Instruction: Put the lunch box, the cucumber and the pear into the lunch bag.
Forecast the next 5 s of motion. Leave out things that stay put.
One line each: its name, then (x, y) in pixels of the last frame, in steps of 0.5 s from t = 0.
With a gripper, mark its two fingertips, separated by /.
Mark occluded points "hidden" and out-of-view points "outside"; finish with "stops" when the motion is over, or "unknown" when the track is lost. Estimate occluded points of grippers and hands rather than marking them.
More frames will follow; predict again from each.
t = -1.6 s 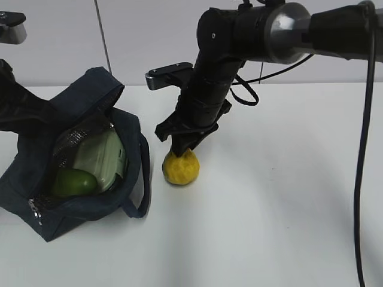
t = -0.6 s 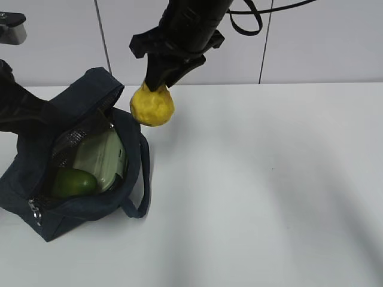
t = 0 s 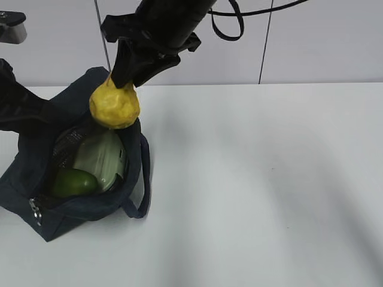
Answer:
yellow pear: (114, 103) (100, 119) (86, 134) (73, 147) (71, 148) (71, 148) (75, 147) (98, 142) (121, 138) (136, 135) hidden
dark blue lunch bag: (74, 157) (75, 157) (77, 157) (77, 157) (76, 157) (76, 157) (80, 155) (107, 142) (134, 129) (161, 128) (183, 140)
green cucumber: (73, 183) (74, 183) (74, 183) (74, 184) (73, 184) (74, 184) (78, 182) (104, 174) (131, 166) (159, 163) (182, 166)
pale green lunch box: (99, 160) (102, 161) (104, 161) (105, 161) (104, 161) (104, 161) (107, 159) (127, 147) (146, 136) (166, 134) (184, 143)
robot's left gripper: (36, 129)/(37, 129) (39, 129)/(39, 129) (40, 129)/(40, 129) (41, 128)/(41, 128) (41, 128)/(41, 128) (41, 128)/(41, 128) (41, 128)/(41, 128) (41, 128)/(41, 128) (66, 132)/(66, 132) (118, 120)/(118, 120) (138, 126)/(138, 126)
robot's right gripper: (125, 77)/(139, 77) (117, 110)/(130, 110) (104, 117)/(125, 118) (124, 123)/(148, 119) (130, 106)/(156, 102) (133, 127)/(159, 122) (139, 137)/(154, 134) (144, 142)/(146, 142) (167, 108)/(168, 108) (208, 85)/(209, 84) (225, 95)/(225, 94)

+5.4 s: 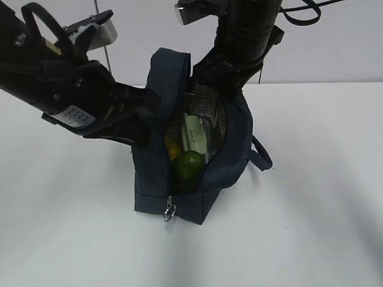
dark blue lunch bag: (190, 138) (187, 141) (186, 144) stops
green cucumber: (186, 169) (185, 166) (192, 157) stops
pale green lunch box: (193, 141) (195, 139) (200, 137) stops
robot's left gripper: (145, 139)/(145, 139) (142, 141)/(147, 141) (121, 135)/(136, 136) (89, 133)/(104, 137) (80, 143)/(96, 147) (89, 135)/(103, 140) (110, 139)/(122, 146) (115, 149)/(127, 157) (127, 146)/(138, 154) (141, 138)/(151, 146) (147, 142)/(152, 146)
robot's right gripper: (230, 92)/(231, 91) (220, 94)/(229, 89) (216, 93)/(236, 83) (225, 47)/(248, 37) (254, 12)/(282, 4) (306, 168)/(326, 147) (285, 234)/(303, 209) (259, 247)/(274, 227) (235, 237)/(249, 217) (219, 274)/(230, 254) (206, 252)/(216, 234)

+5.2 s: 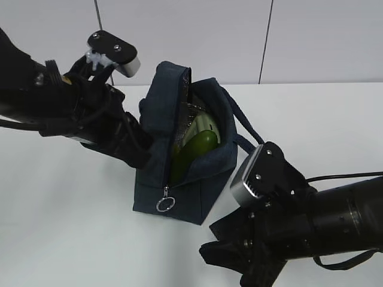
robot's right gripper: (205, 251)/(214, 231) (199, 244)/(210, 227) (206, 269)/(220, 257) (239, 271)/(254, 259) (257, 272)/(272, 259) (278, 257)/(294, 245) (254, 201)/(270, 190) (227, 202)/(239, 188) (210, 218)/(221, 202) (197, 225)/(206, 214) (185, 199)/(194, 188)

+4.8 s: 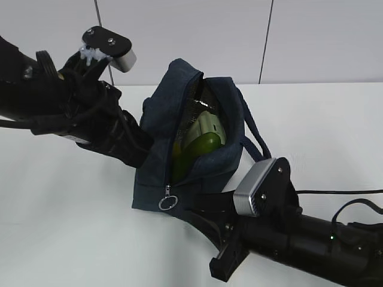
robot's right gripper: (190, 209)/(199, 198) (184, 203)/(192, 192) (182, 209)/(190, 198) (177, 208)/(185, 197) (175, 211)/(183, 199) (177, 209)/(185, 198) (183, 208)/(191, 197) (177, 202)/(185, 190) (172, 210)/(179, 198) (166, 215)/(173, 203) (168, 213)/(179, 197)

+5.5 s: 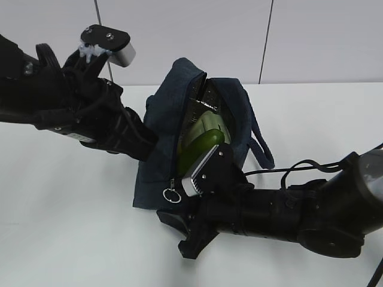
dark blue lunch bag: (192, 142) (192, 142) (192, 142) (191, 143) (190, 144) (189, 145) (188, 146) stops
green cucumber: (198, 151) (199, 152) (199, 153) hidden hidden hidden hidden (197, 142) stops
robot's left gripper: (154, 142)/(154, 142) (154, 142)/(154, 142) (153, 142)/(154, 142) (153, 142)/(153, 142) (153, 142)/(153, 142) (152, 146)/(152, 146) (154, 149)/(154, 149) (153, 148)/(153, 148) (145, 162)/(155, 170) (151, 165)/(162, 172) (157, 178)/(163, 181)
robot's right gripper: (165, 209)/(177, 192) (171, 204)/(176, 199) (176, 205)/(176, 205) (167, 214)/(167, 214) (170, 199)/(170, 199) (175, 181)/(175, 181) (191, 152)/(191, 152) (193, 149)/(193, 149) stops

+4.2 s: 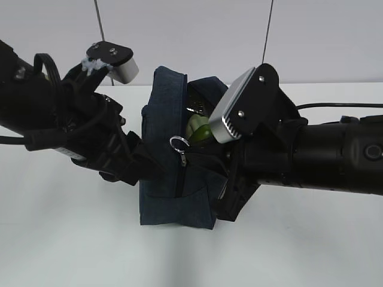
robot's left gripper: (145, 163)/(156, 171) (154, 176)/(166, 183) (160, 175)/(161, 175) (153, 183)/(154, 183) (149, 189)/(150, 189) (149, 190)/(149, 191) (149, 191)/(149, 191) (148, 191)/(149, 191) (147, 191)/(148, 192) (146, 193)/(146, 193) (144, 196)/(144, 196)
robot's right gripper: (193, 149)/(193, 149) (193, 149)/(193, 149) (193, 147)/(193, 147) (193, 145)/(193, 145) (192, 142)/(192, 142) (191, 137)/(191, 137) (193, 128)/(193, 128) (194, 126)/(194, 126) (204, 109)/(204, 109) (204, 96)/(204, 96) (199, 81)/(199, 81)

